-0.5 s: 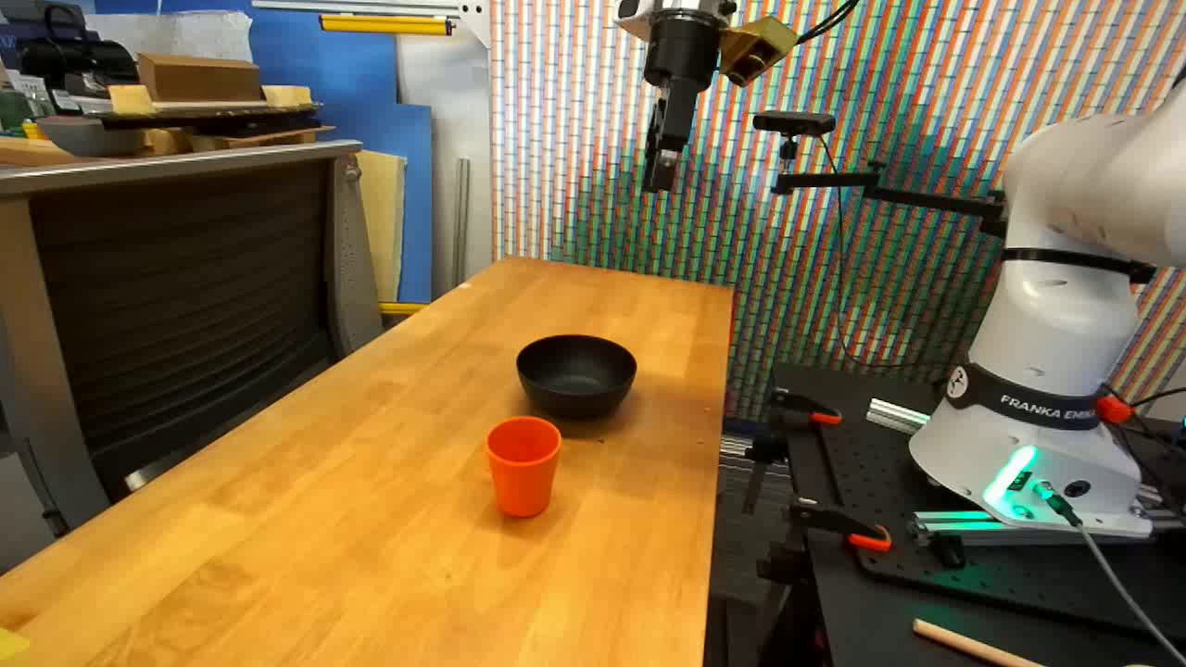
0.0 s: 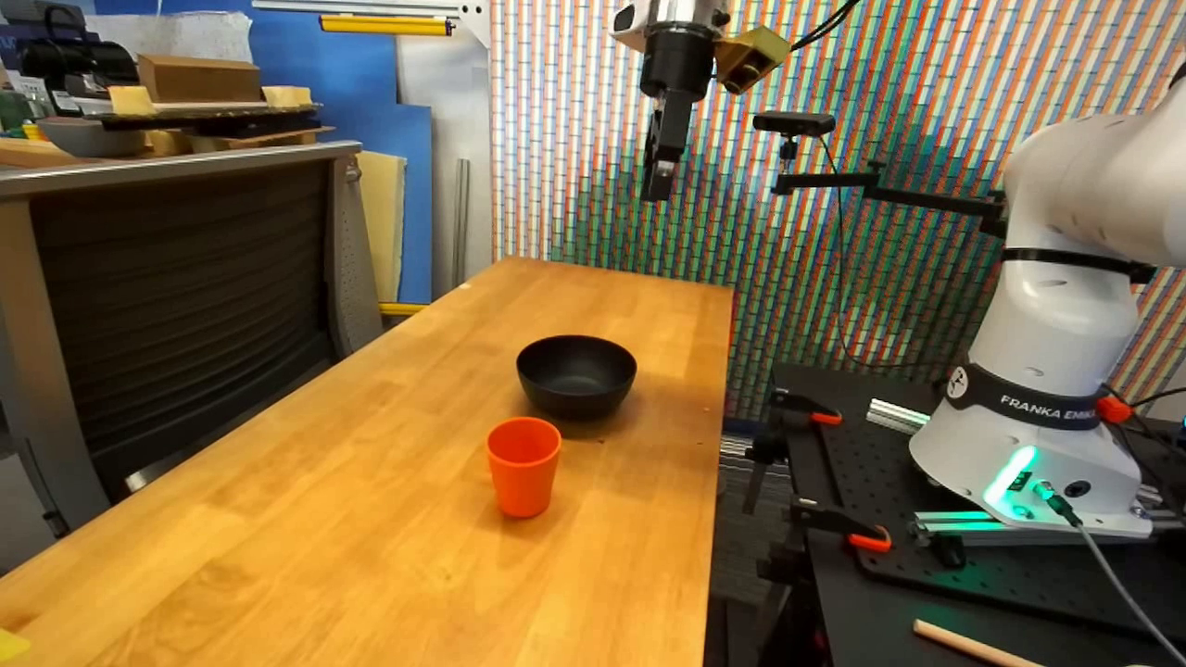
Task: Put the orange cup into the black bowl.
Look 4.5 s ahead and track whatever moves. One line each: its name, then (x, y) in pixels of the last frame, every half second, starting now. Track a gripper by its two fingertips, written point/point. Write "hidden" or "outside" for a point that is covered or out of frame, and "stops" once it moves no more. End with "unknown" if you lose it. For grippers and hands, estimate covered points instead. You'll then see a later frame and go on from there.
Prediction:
orange cup: (524, 467) (524, 467) (524, 467) (524, 467) (524, 467) (520, 452) (510, 420) (509, 328) (560, 319) (567, 362)
gripper: (649, 202)/(658, 202) (586, 287)/(586, 298) (523, 359)/(516, 382) (535, 380)/(525, 404) (537, 393)/(530, 417) (545, 434)/(542, 448) (535, 433)/(534, 435) (522, 317)/(520, 319) (575, 311)/(574, 313) (583, 353)/(582, 355)

